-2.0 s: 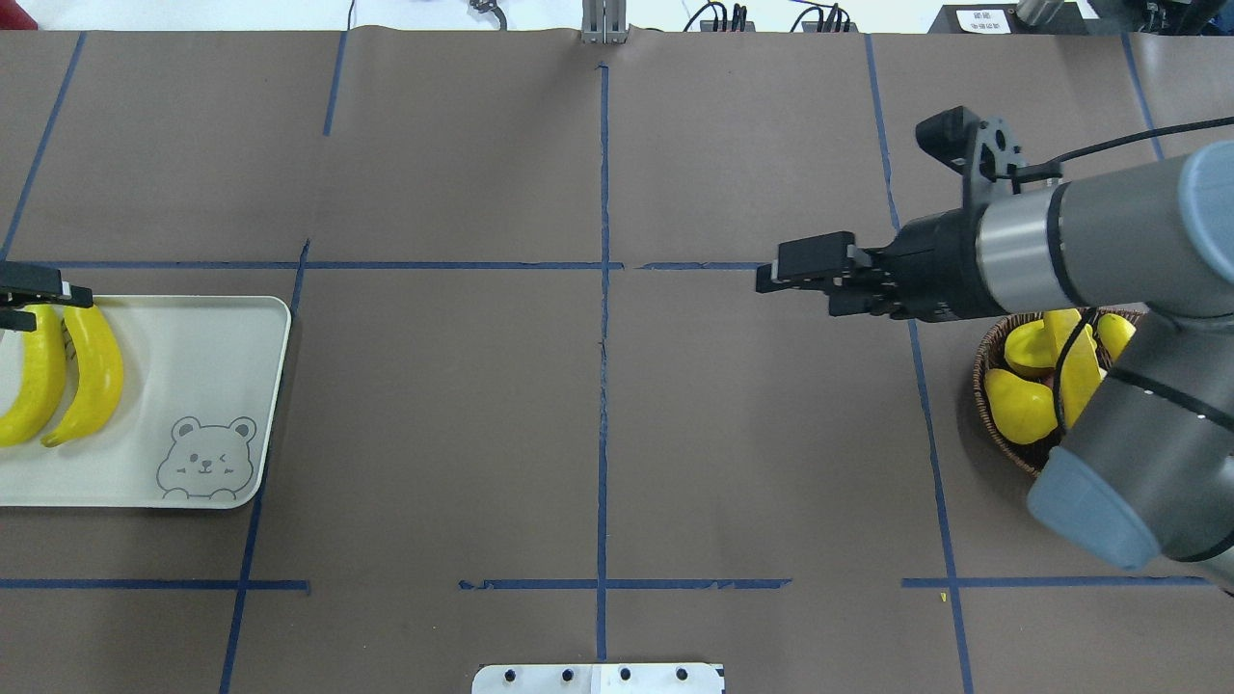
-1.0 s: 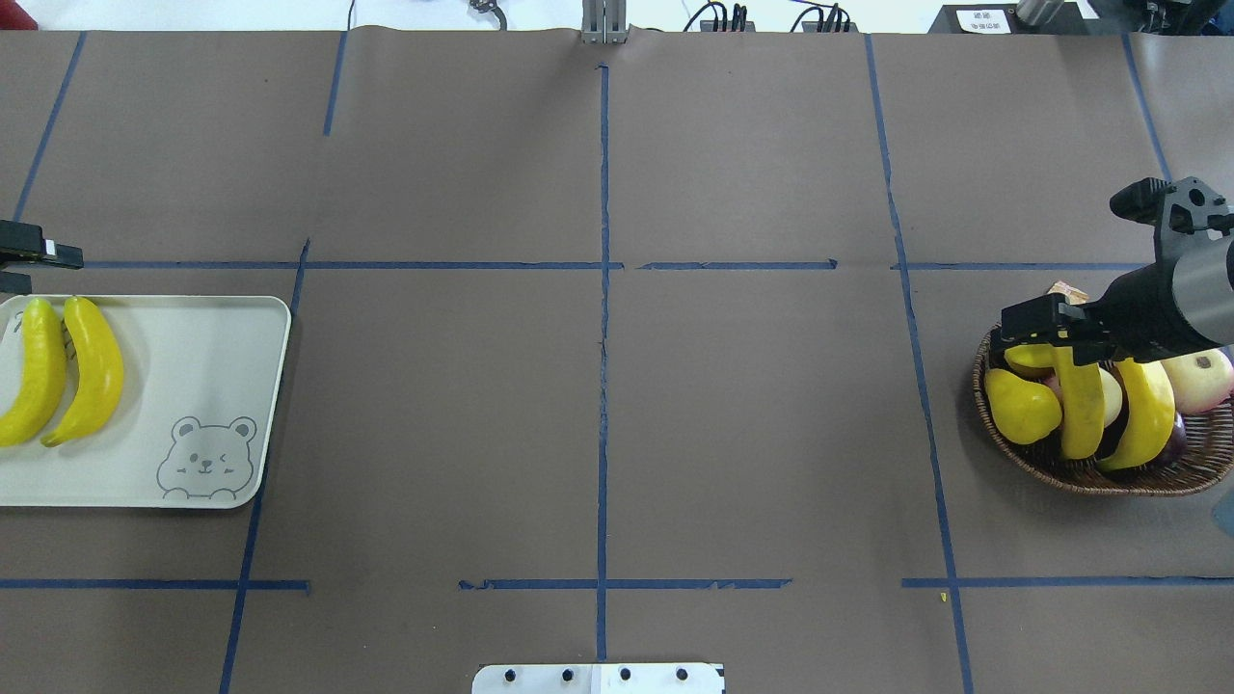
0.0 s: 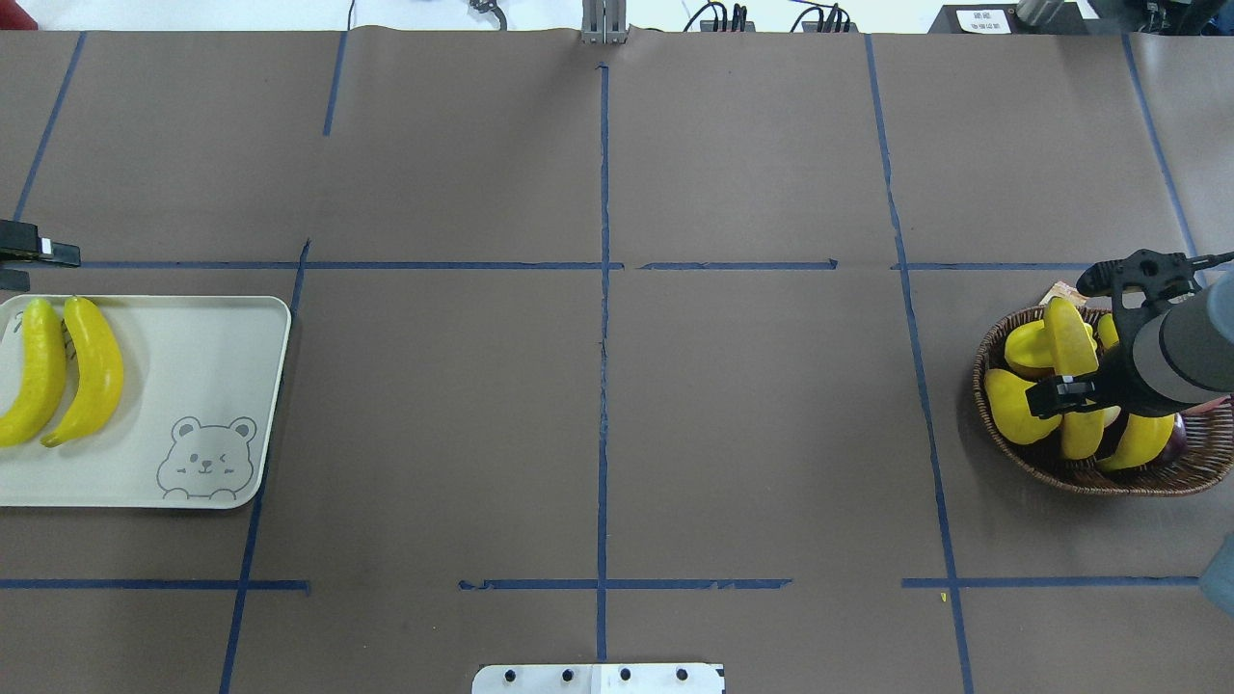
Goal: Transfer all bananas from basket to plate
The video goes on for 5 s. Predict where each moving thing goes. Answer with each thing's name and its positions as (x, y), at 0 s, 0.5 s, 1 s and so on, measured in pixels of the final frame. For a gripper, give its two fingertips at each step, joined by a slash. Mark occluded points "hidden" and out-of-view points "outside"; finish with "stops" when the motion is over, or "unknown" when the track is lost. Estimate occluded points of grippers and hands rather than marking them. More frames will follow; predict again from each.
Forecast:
thick yellow banana: (1078, 380) (1078, 380) (1079, 380) (1082, 380) (1082, 380) (1090, 380) (1135, 358) (1156, 313) (1056, 282) (874, 266) (780, 294)
robot's left gripper: (30, 282)/(77, 259) (30, 282)/(77, 260) (30, 281)/(77, 259) (30, 282)/(77, 260) (30, 282)/(77, 260) (29, 283)/(76, 261) (28, 285)/(76, 262) (30, 285)/(77, 263) (39, 278)/(86, 256) (121, 243)/(166, 216) (290, 227)/(319, 173)
robot's right gripper: (1041, 410)/(1126, 400) (1054, 420)/(1126, 407) (1067, 423)/(1133, 406) (1071, 424)/(1128, 410) (1071, 424)/(1128, 410) (1081, 421)/(1117, 413) (1116, 398)/(1152, 391) (1191, 349)/(1232, 337) (1061, 294)/(1099, 287) (858, 291)/(891, 295) (726, 349)/(759, 355)

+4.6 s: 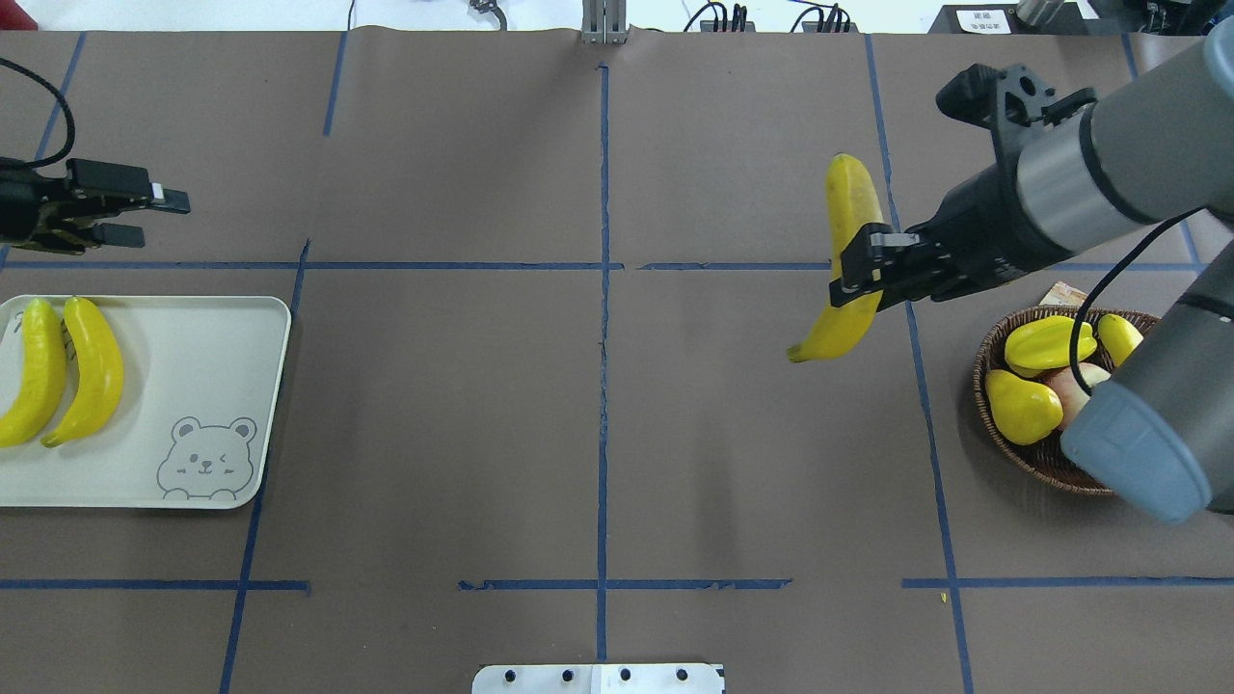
thick yellow banana: (848, 264) (768, 299) (688, 333) (618, 363) (614, 366) (611, 372) (611, 377) (605, 386) (528, 362) (380, 346) (204, 374)
robot's left gripper: (143, 238)/(185, 207) (318, 231)/(348, 175) (457, 251)/(487, 182) (521, 297)/(557, 229) (577, 331)/(616, 266) (610, 345)/(649, 288) (625, 335)/(643, 315) (623, 349)/(640, 331) (573, 315)/(591, 297) (382, 298)/(401, 285) (220, 339)/(241, 330)
robot's right gripper: (834, 298)/(867, 303) (712, 356)/(745, 362) (633, 395)/(669, 399) (600, 402)/(636, 405) (595, 407)/(632, 409) (592, 411)/(629, 414) (593, 412)/(629, 414) (575, 407)/(656, 413) (583, 397)/(672, 404) (622, 363)/(707, 375) (664, 341)/(747, 355)

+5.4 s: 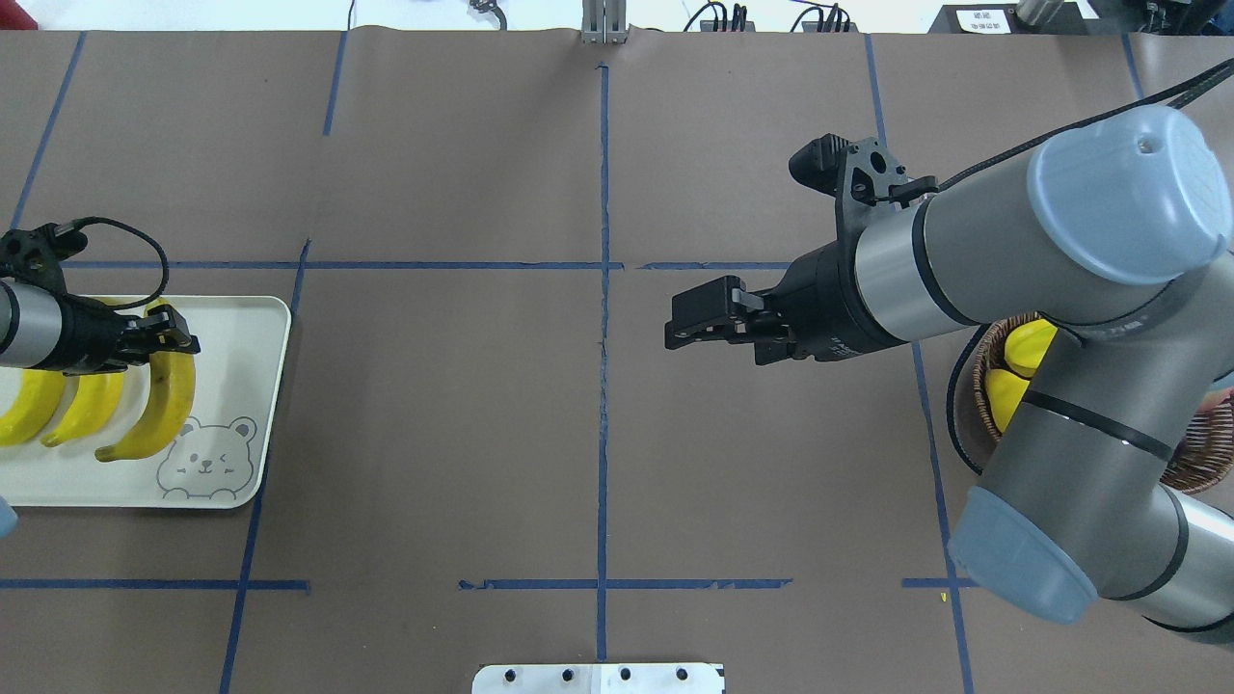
robot's left gripper: (175, 355)/(197, 345) (150, 350)/(174, 342) (122, 352)/(187, 335) (131, 331)/(194, 310) (164, 310)/(223, 282) (182, 301)/(241, 270) (196, 292)/(254, 261) (206, 288)/(263, 256) stops
robot's right gripper: (670, 338)/(752, 353) (670, 338)/(752, 353) (679, 332)/(760, 347) (791, 322)/(876, 345) (961, 350)/(1051, 360) (1089, 342)/(1172, 346) (1137, 372)/(1212, 376) (1157, 394)/(1231, 399) (1146, 413)/(1220, 416) (1135, 418)/(1207, 422) (1124, 412)/(1188, 414)

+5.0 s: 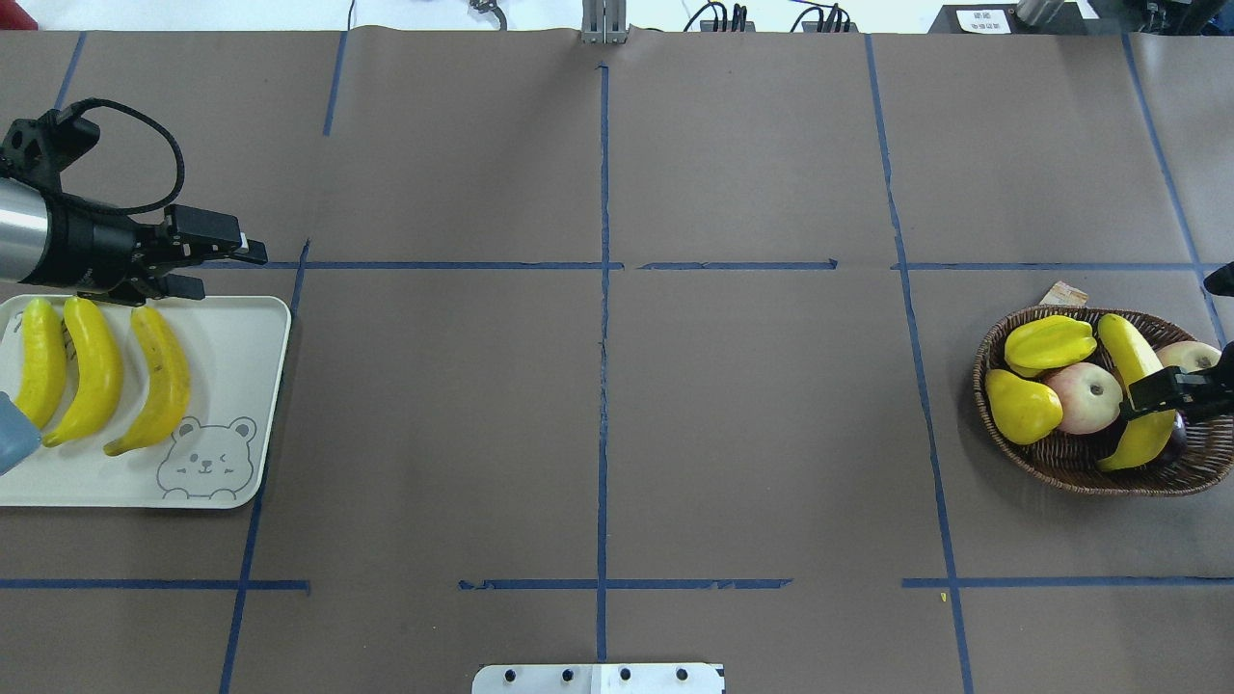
curved yellow banana: (1143, 393) (1149, 387) (1188, 355) (1172, 282) (997, 231) (848, 269) (698, 306) (606, 335) (592, 347) stops
robot's left gripper: (206, 288)/(263, 256) (205, 289)/(263, 256) (206, 289)/(263, 256) (211, 286)/(268, 254) (260, 288)/(316, 255) (377, 270)/(431, 220) (452, 274)/(508, 221) (502, 282)/(562, 230) (546, 303)/(609, 254) (563, 321)/(625, 276) (592, 311)/(617, 293)
robot's right gripper: (1124, 412)/(1188, 414) (1132, 411)/(1160, 412) (1179, 375)/(1206, 379) (1182, 301)/(1204, 306) (992, 246)/(1016, 254) (771, 268)/(799, 278) (636, 345)/(667, 350) (590, 366)/(623, 370) (575, 374)/(609, 377) stops

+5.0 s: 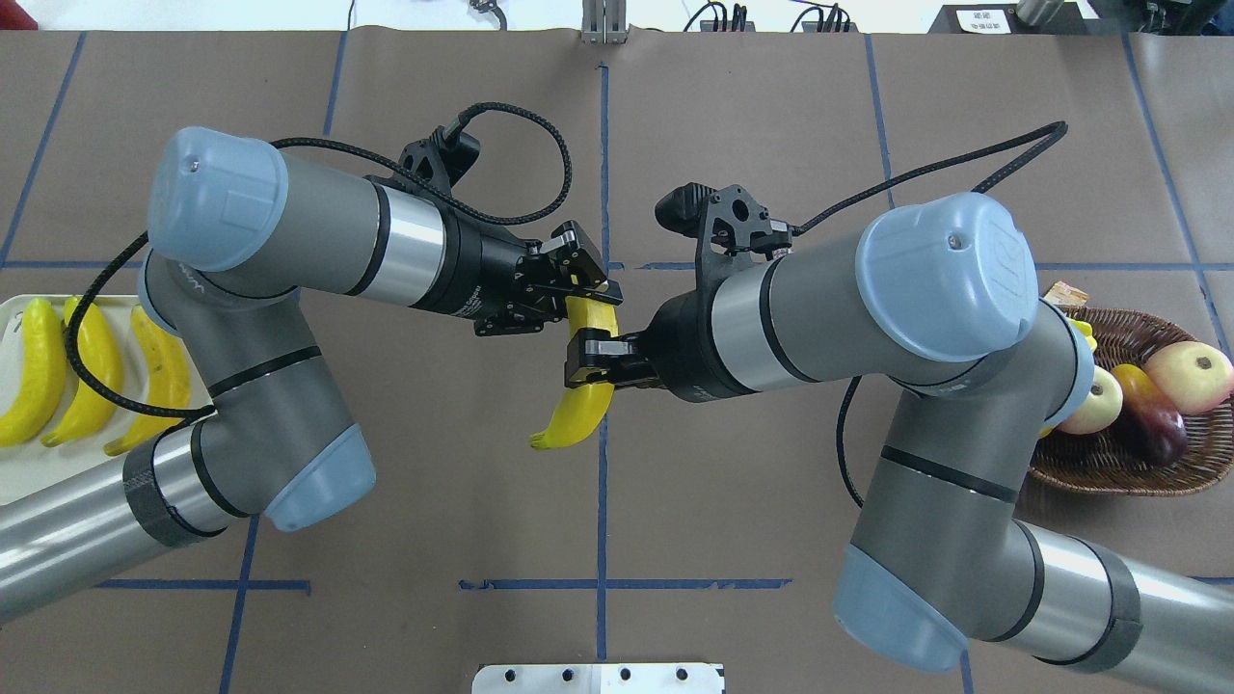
curved yellow banana: (588, 355) (581, 351) (559, 341) (411, 316) (273, 337) (208, 366) (210, 374) stops
robot's left gripper: (592, 311)/(617, 293) (592, 310)/(614, 294) (564, 299)/(586, 283) (408, 277)/(429, 262) (263, 310)/(284, 297) (209, 337)/(231, 326) (175, 334)/(228, 312) (164, 323)/(232, 294) (44, 248)/(124, 239) outside outside
robot's right gripper: (569, 375)/(604, 378) (551, 365)/(629, 373) (570, 354)/(655, 364) (637, 313)/(718, 328) (654, 307)/(733, 323) (656, 307)/(735, 323) (657, 306)/(736, 322) (696, 272)/(775, 290) (839, 244)/(925, 237) (1060, 182)/(1139, 166) outside

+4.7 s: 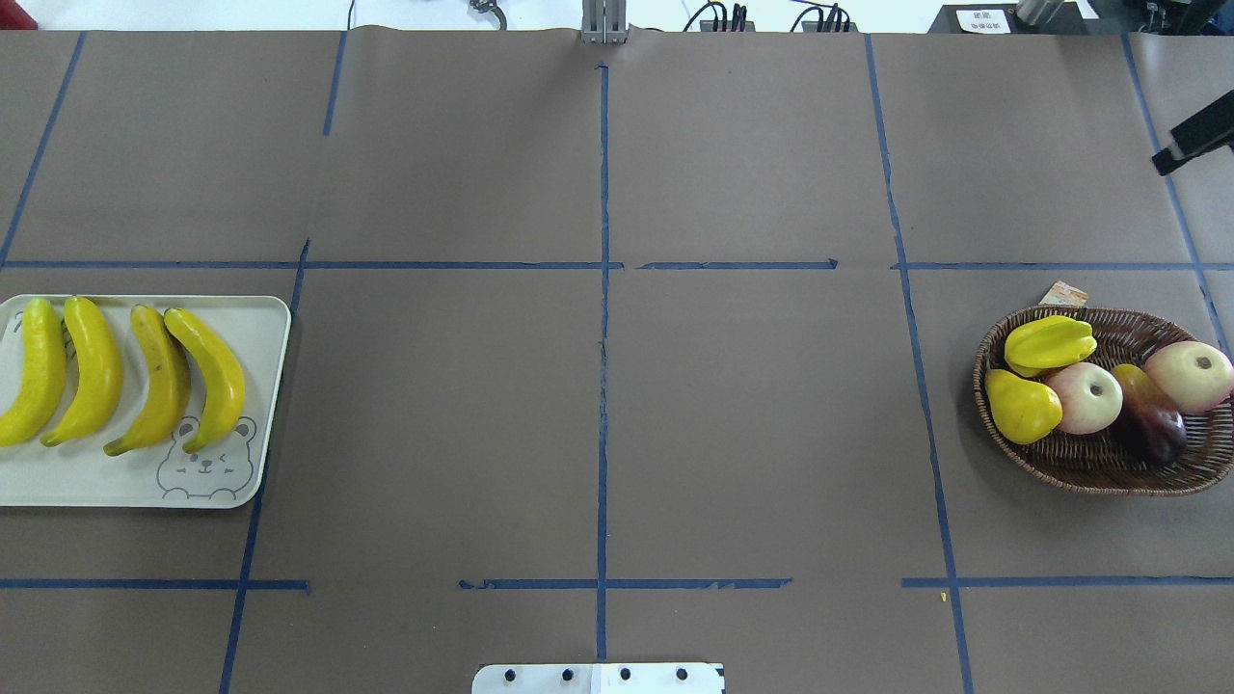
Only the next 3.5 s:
robot's right gripper: (1166, 169)/outside outside outside outside outside outside outside outside

